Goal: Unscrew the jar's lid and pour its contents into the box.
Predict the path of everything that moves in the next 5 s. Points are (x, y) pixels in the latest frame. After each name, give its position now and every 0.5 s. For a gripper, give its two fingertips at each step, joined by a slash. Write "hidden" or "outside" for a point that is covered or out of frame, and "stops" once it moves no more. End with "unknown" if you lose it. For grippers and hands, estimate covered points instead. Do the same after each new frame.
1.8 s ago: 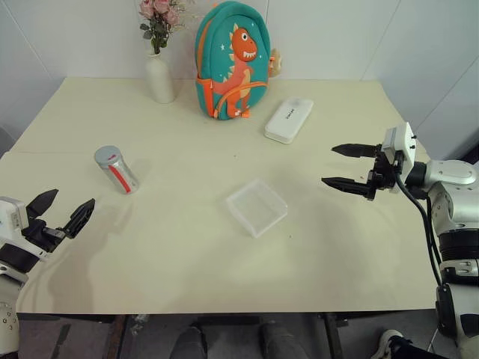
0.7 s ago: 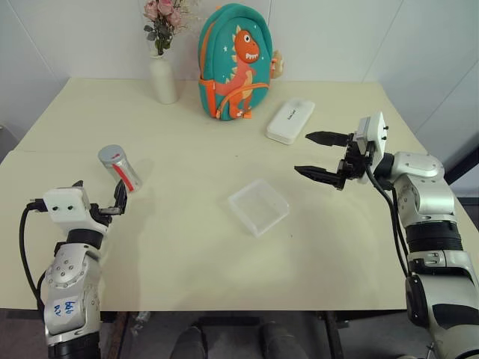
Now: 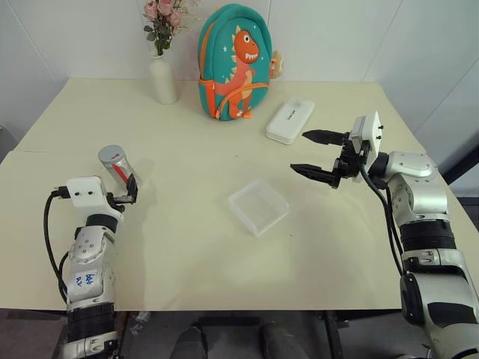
silver jar with red stripe: (121, 170) (121, 170) (121, 170) (123, 169) (139, 156) (173, 161) (208, 167) (229, 171) (231, 174) (233, 183) (234, 191)
gray round lid: (111, 153) (111, 153) (111, 153) (114, 153) (131, 138) (168, 142) (205, 146) (229, 150) (231, 153) (233, 162) (235, 171)
left gripper: (94, 178)/(132, 174) (95, 165)/(131, 162) (97, 160)/(132, 157) (108, 161)/(132, 159) (127, 147)/(152, 150) (168, 151)/(185, 159) (208, 155)/(219, 169) (233, 159)/(239, 175) (236, 161)/(241, 177) (239, 167)/(244, 187) (242, 174)/(246, 196)
right gripper: (302, 134)/(290, 165) (300, 135)/(288, 165) (296, 135)/(285, 166) (296, 135)/(284, 166) (287, 118)/(270, 150) (269, 123)/(246, 150) (250, 127)/(222, 150) (236, 130)/(207, 149) (231, 134)/(208, 150) (227, 144)/(212, 164) (225, 155)/(215, 182)

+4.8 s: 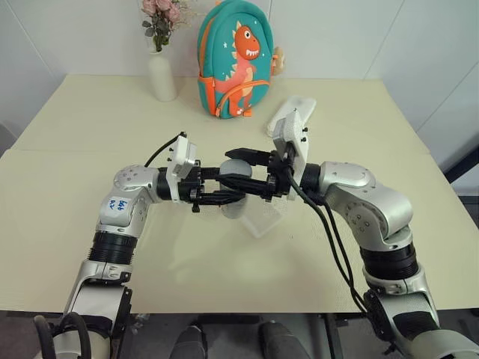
right gripper: (225, 153)/(214, 177) (226, 157)/(217, 189) (228, 161)/(221, 200) (223, 156)/(216, 196) (218, 152)/(211, 189) (223, 150)/(216, 187) (229, 151)/(223, 188) (222, 152)/(216, 190) (217, 150)/(209, 186) (223, 151)/(216, 188) (238, 155)/(231, 192)

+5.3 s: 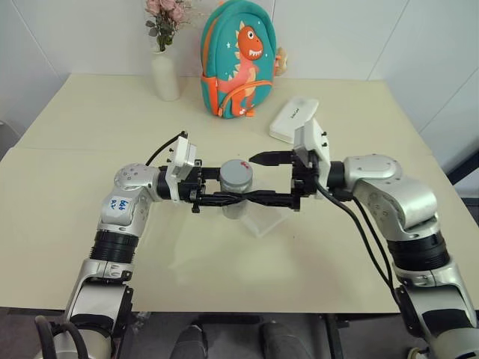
right gripper: (249, 159)/(242, 196) (237, 155)/(230, 191) (226, 150)/(219, 187) (225, 148)/(217, 184) (241, 151)/(234, 187) (250, 153)/(243, 191) (235, 151)/(226, 188) (226, 147)/(217, 183) (227, 146)/(217, 182) (234, 147)/(224, 184) (240, 151)/(232, 188)

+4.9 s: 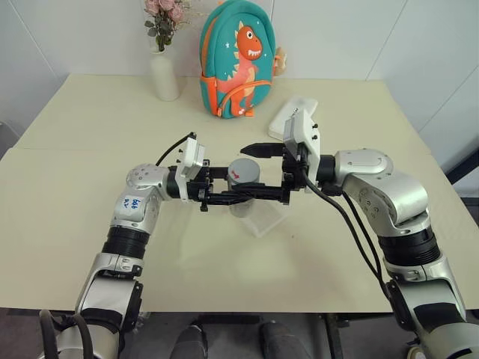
silver jar with red stripe: (242, 191) (241, 191) (242, 192) (243, 193) (242, 193) (242, 192) (241, 186) (242, 194) (223, 174) (216, 165) (213, 161)
gray round lid: (244, 172) (243, 173) (244, 174) (244, 175) (244, 175) (244, 174) (243, 166) (254, 138) (313, 142) (331, 165) (336, 189)
left gripper: (250, 174)/(254, 197) (249, 174)/(253, 197) (250, 175)/(254, 198) (250, 176)/(254, 199) (250, 177)/(254, 200) (250, 175)/(254, 199) (249, 170)/(253, 193) (249, 179)/(253, 201) (229, 159)/(234, 180) (223, 150)/(228, 171) (221, 146)/(225, 167)
right gripper: (239, 150)/(231, 188) (244, 153)/(236, 190) (242, 150)/(232, 187) (238, 149)/(228, 184) (236, 153)/(228, 183) (234, 156)/(228, 181) (232, 148)/(228, 174) (245, 118)/(239, 146) (310, 125)/(297, 145) (336, 144)/(319, 163) (350, 162)/(330, 184)

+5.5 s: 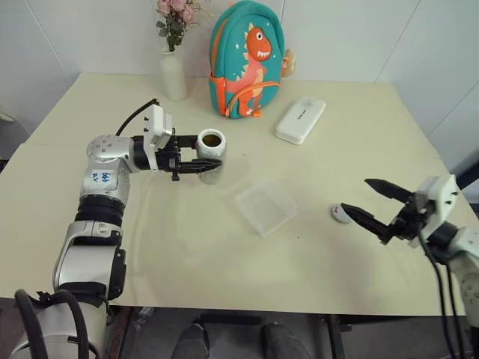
silver jar with red stripe: (211, 156) (235, 157) (261, 155) (271, 157) (281, 159) (289, 155) (296, 156) (289, 155) (288, 136) (258, 113) (208, 121)
left gripper: (219, 142)/(223, 162) (235, 153)/(247, 157) (254, 159)/(274, 148) (268, 162)/(283, 159) (282, 164)/(291, 169) (290, 161)/(296, 171) (299, 161)/(304, 175) (292, 159)/(296, 172) (294, 143)/(299, 151) (259, 114)/(271, 123) (198, 111)/(221, 121)
right gripper: (364, 180)/(341, 204) (371, 188)/(356, 221) (377, 200)/(367, 234) (375, 195)/(364, 227) (374, 190)/(361, 221) (372, 185)/(358, 215) (370, 179)/(356, 209) (367, 179)/(353, 209) (364, 178)/(350, 208) (363, 173)/(351, 204) (363, 166)/(354, 198)

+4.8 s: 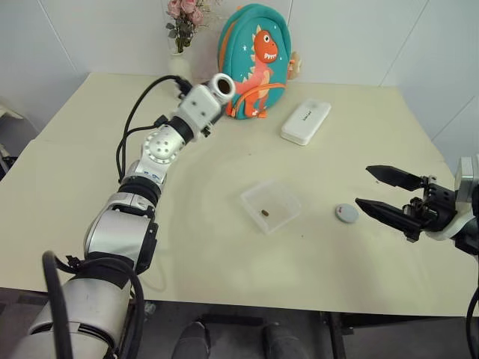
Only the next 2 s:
silver jar with red stripe: (214, 95) (199, 161) (201, 177) (201, 179) (197, 181)
left gripper: (205, 85)/(228, 99) (189, 150)/(210, 156) (197, 162)/(216, 177) (189, 176)/(204, 199) (169, 184)/(175, 210)
right gripper: (365, 168)/(355, 200) (358, 162)/(354, 194) (352, 162)/(348, 194) (351, 162)/(348, 194) (352, 158)/(350, 190)

